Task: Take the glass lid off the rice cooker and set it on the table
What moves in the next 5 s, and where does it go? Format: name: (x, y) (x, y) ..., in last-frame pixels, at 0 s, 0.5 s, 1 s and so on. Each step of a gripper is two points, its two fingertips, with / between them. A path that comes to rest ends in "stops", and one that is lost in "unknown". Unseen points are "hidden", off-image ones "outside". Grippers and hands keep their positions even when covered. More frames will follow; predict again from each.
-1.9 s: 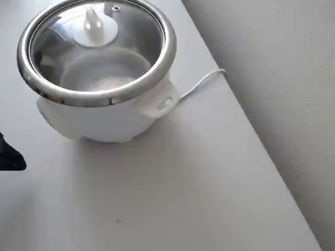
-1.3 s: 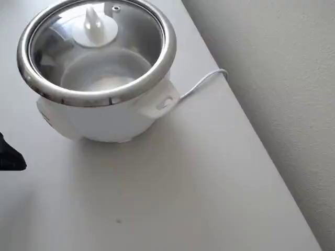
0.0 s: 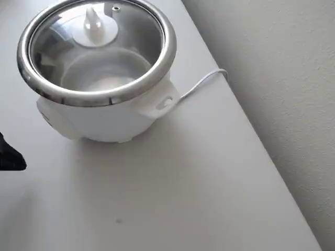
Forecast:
black robot gripper: (25, 167)/(24, 163) outside outside outside outside outside (105, 17)/(98, 16) outside (61, 26)/(52, 28) (62, 33)/(50, 39) (63, 45)/(47, 58)

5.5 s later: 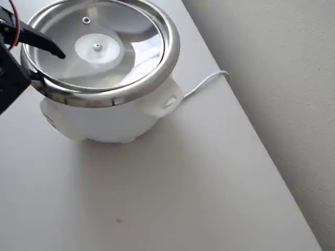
glass lid with white knob: (96, 45) (99, 42) (93, 43) (87, 44) (75, 81) (52, 171) (69, 204) (112, 199) (110, 199) (107, 200) (98, 203)
black robot gripper: (64, 57)/(43, 76) (66, 54)/(44, 72) (55, 53)/(40, 67) (43, 53)/(37, 61) (33, 73)/(31, 77) (24, 123)/(21, 125) (41, 153)/(37, 155) (74, 170)/(71, 174) (49, 172)/(45, 175) (25, 173)/(19, 177) (21, 176)/(19, 177)

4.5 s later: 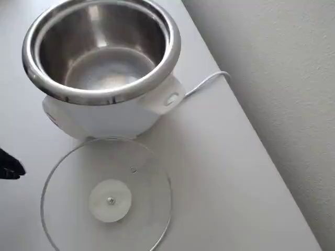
glass lid with white knob: (107, 200) (98, 203) (98, 203) (98, 203) (99, 203) (99, 203) (101, 203) (102, 203) (103, 202) (102, 203) (100, 203)

